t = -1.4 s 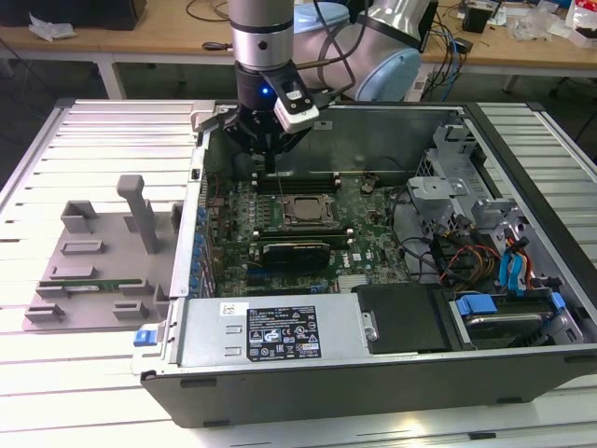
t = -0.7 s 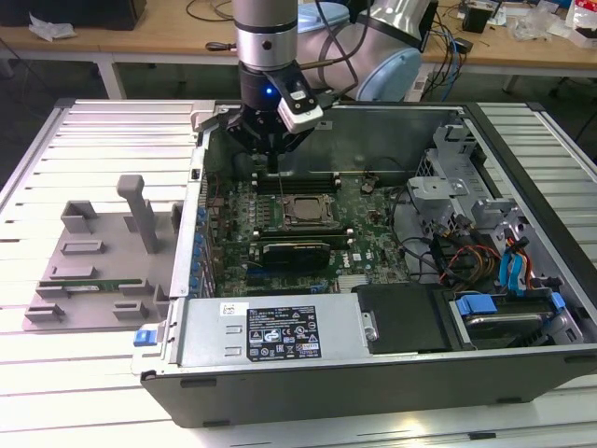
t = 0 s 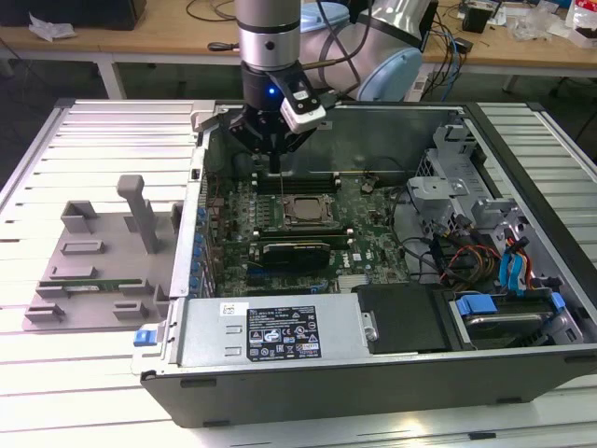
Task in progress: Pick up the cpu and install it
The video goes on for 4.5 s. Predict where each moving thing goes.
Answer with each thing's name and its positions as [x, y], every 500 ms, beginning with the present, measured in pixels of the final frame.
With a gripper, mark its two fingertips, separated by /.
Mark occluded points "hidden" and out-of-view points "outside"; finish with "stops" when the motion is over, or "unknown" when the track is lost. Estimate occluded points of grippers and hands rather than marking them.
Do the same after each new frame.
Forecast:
metal CPU socket lever: [282, 184] [282, 184] [286, 184] [295, 186] [301, 187] stops
gripper: [276, 174]/[276, 174] [277, 174]/[277, 174] [279, 175]/[279, 175] [280, 176]/[280, 176] [282, 177]/[282, 177] [282, 178]/[282, 178] [282, 180]/[282, 180] [283, 183]/[282, 183] [283, 186]/[282, 186] [283, 189]/[282, 189]

